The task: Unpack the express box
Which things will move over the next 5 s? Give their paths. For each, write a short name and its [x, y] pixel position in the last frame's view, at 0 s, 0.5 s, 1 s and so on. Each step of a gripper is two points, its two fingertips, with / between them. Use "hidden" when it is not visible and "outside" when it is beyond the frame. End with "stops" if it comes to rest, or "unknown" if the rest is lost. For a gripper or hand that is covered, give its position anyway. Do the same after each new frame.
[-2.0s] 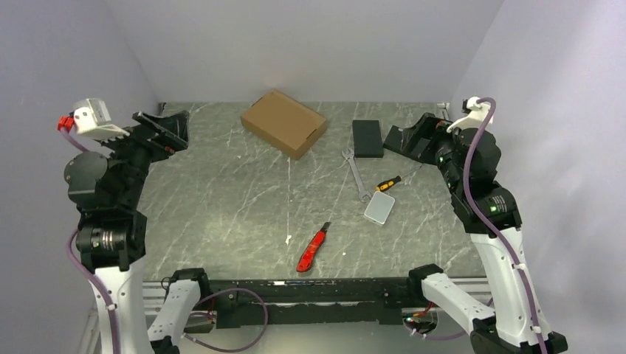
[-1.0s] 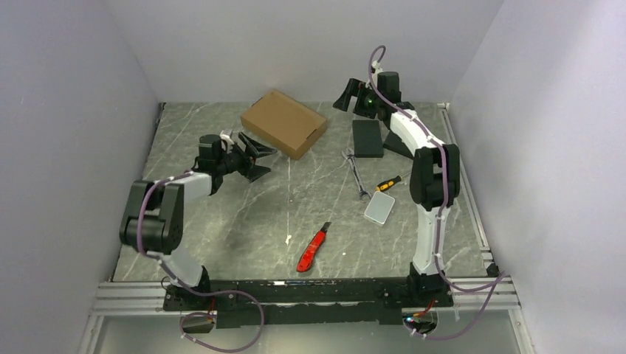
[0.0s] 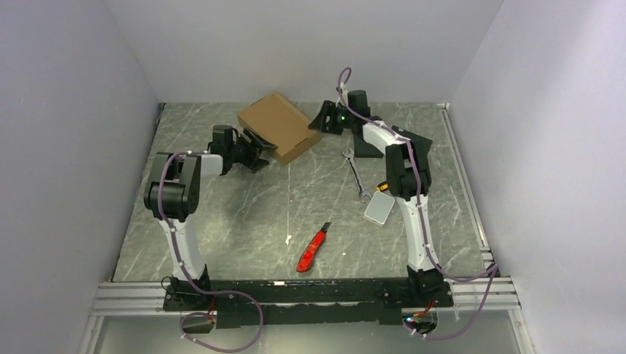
brown cardboard box: [280, 127] [277, 129] [277, 129] [274, 132] [270, 164] [266, 187] [268, 188] stops
robot's left gripper: [268, 162]/[276, 147] [220, 182]/[236, 163] [240, 164]/[251, 146] [253, 155]/[264, 142] [237, 185]/[254, 172] [223, 199]/[247, 188] [240, 199]/[262, 189] [232, 202]/[256, 195] [221, 186]/[247, 182] [230, 177]/[254, 174] [223, 176]/[249, 175]
robot's right gripper: [308, 128]/[318, 131] [306, 164]/[320, 167] [314, 129]/[327, 135] [300, 134]/[306, 136] [285, 189]/[292, 190] [298, 207]/[318, 203] [280, 206]/[296, 206] [299, 212]/[325, 207] [322, 238]/[351, 241] [309, 235]/[335, 239] [304, 240]/[325, 244]

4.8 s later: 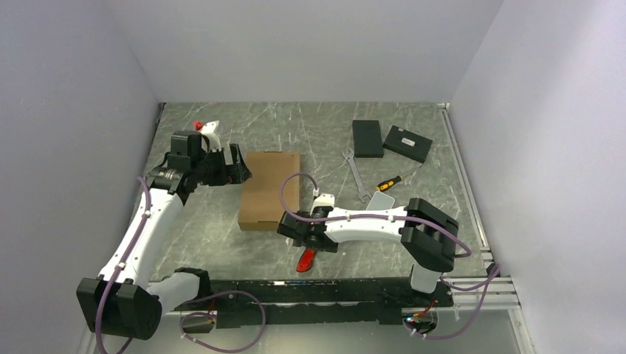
red utility knife: [313, 247] [313, 247] [323, 250] [343, 212] [323, 210] [316, 211] [310, 212] [304, 211] [289, 206] [288, 206] [321, 191]
robot's left gripper: [225, 176]/[250, 174] [222, 176]/[248, 174] [222, 176]/[248, 175] [233, 176]/[256, 176] [275, 192]/[287, 186] [292, 200]/[306, 194] [296, 200]/[305, 196] [299, 196]/[300, 196] [278, 191]/[279, 189] [280, 196]/[281, 195] [263, 201]/[282, 179]
robot's right gripper: [304, 240]/[328, 244] [307, 241]/[325, 245] [324, 243]/[330, 245] [338, 207]/[345, 207] [317, 207]/[323, 204] [300, 210]/[307, 206] [303, 208]/[310, 204] [297, 214]/[320, 198] [294, 236]/[311, 209] [289, 212]/[299, 199] [306, 206]/[317, 195]

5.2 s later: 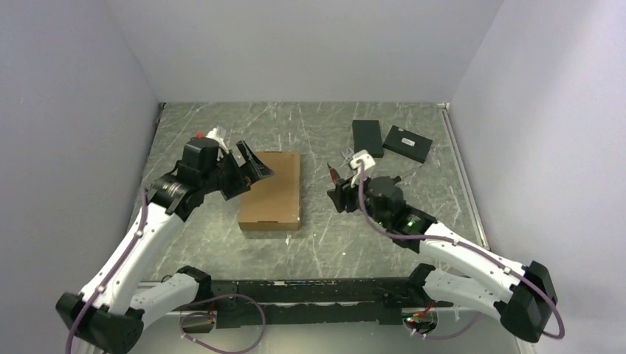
red utility knife: [338, 183] [326, 196] [320, 211] [310, 222] [305, 223] [303, 217] [302, 211] [309, 203] [310, 202] [308, 206] [318, 184]
robot's left gripper: [251, 186]/[272, 172] [276, 177]/[292, 181] [304, 219]/[306, 227] [294, 211]/[297, 226] [299, 219]/[299, 225] [298, 224]/[298, 225] [301, 208]/[301, 209] [306, 206]/[306, 207] [306, 206]/[306, 207] [306, 208]/[306, 209] [256, 188]/[279, 187]
robot's right gripper: [327, 192]/[340, 185] [318, 203]/[324, 199] [313, 224]/[315, 218] [308, 233]/[309, 227] [306, 233]/[306, 225] [303, 221]/[303, 214] [307, 194]/[318, 189] [309, 198]/[312, 193] [304, 197]/[306, 194] [301, 194]/[302, 193] [331, 160]/[336, 162]

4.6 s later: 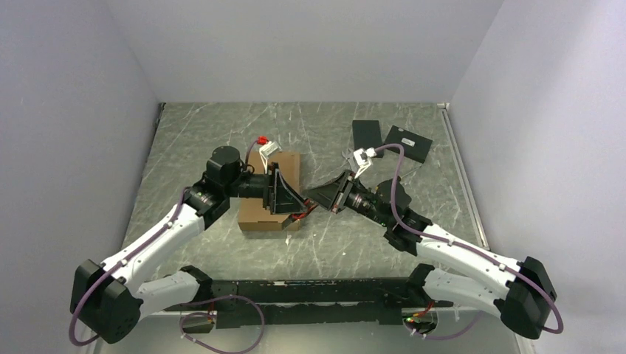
red utility knife: [309, 205] [321, 176] [325, 154] [317, 146] [314, 144] hidden hidden hidden hidden hidden hidden
robot's left gripper: [303, 200]/[307, 208] [249, 196]/[272, 194] [263, 209]/[274, 221] [274, 210]/[280, 220] [254, 202]/[274, 201] [254, 232]/[263, 212] [259, 229]/[261, 214] [259, 221]/[260, 209] stops
robot's right gripper: [304, 190]/[306, 190] [333, 155]/[339, 156] [319, 137]/[324, 138] [315, 135]/[320, 135] [310, 129]/[315, 130] [304, 129]/[309, 129] [304, 130]/[309, 130] [305, 128]/[310, 129] [304, 127]/[309, 127] [300, 128]/[305, 129] [299, 133]/[304, 134]

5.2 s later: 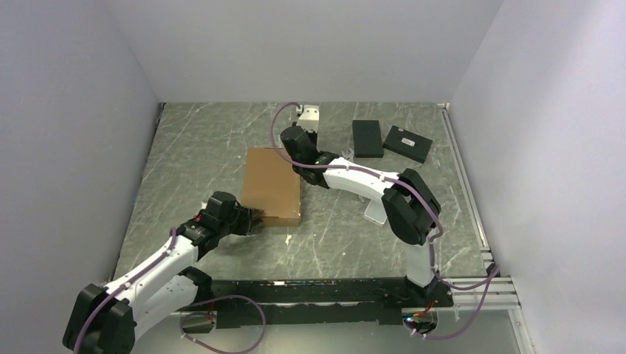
brown cardboard box: [272, 187] [274, 186] [275, 185] [276, 184] [277, 184] [279, 183] [282, 179] [282, 176] stops
robot's left gripper: [260, 219]/[261, 210] [262, 217]/[263, 208] [263, 221]/[269, 199] [267, 212]/[281, 205] [276, 196]/[288, 214] [281, 204]/[288, 224] [292, 194]/[299, 207] [292, 191]/[299, 203] [292, 190]/[298, 200] stops
robot's right gripper: [299, 137]/[304, 137] [301, 144]/[307, 144] [305, 143]/[311, 143] [308, 136]/[314, 136] [309, 137]/[314, 137] [312, 139]/[317, 139] [312, 139]/[317, 140] [309, 145]/[315, 145] [308, 152]/[313, 152] [308, 161]/[313, 161] [310, 166]/[315, 167]

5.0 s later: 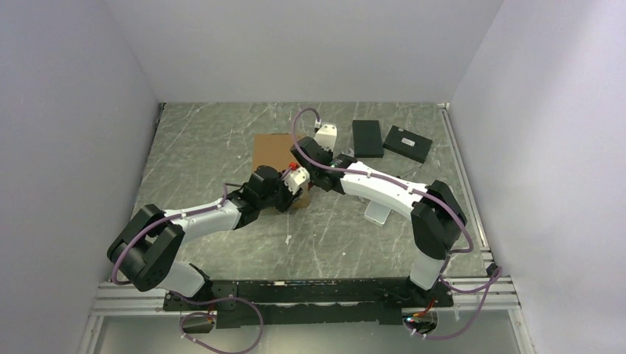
brown cardboard box: [280, 172] [280, 172] [281, 174] [282, 173] [283, 173] [285, 172] stops
robot's left gripper: [291, 189]/[297, 197] [291, 190]/[297, 197] [280, 192]/[298, 206] [270, 217]/[283, 217] [273, 221]/[280, 204] [284, 207]/[288, 196] [285, 208]/[289, 193] [278, 220]/[283, 204] [284, 208]/[288, 208] [310, 215]/[310, 215] [318, 209]/[318, 209]

